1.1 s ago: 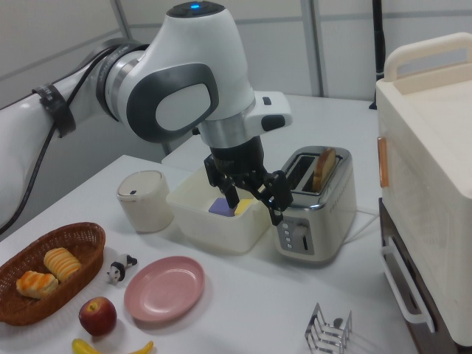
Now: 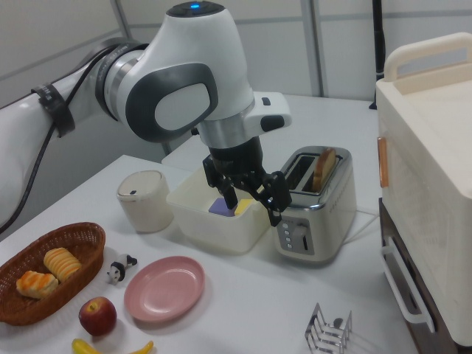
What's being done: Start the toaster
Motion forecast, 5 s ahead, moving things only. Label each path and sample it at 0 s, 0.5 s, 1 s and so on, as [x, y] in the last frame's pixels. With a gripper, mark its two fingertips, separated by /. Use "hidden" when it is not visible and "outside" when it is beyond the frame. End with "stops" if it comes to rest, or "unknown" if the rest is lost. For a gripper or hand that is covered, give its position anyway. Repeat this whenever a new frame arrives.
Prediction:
gripper: [276, 222]/[236, 207] [277, 222]/[237, 207] [277, 222]/[236, 207] [272, 225]/[243, 215] [258, 225]/[257, 224] [255, 228]/[254, 228] [277, 217]/[277, 217] [287, 224]/[287, 224] [294, 228]/[294, 228] stops

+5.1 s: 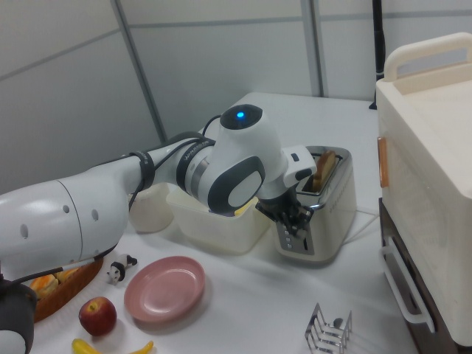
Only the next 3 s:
toaster lever: [300, 235] [302, 242] [303, 250] [302, 246] [301, 240] [300, 234] [300, 233]
slice of bread: [324, 176] [324, 182] [324, 188] [324, 185] [324, 180] [324, 176] [324, 175]
gripper: [295, 232]/[294, 232] [297, 247]/[296, 247] [297, 251]/[297, 251] [301, 242]/[299, 242] [297, 222]/[294, 221] [285, 203]/[266, 198] [289, 229]/[249, 219]

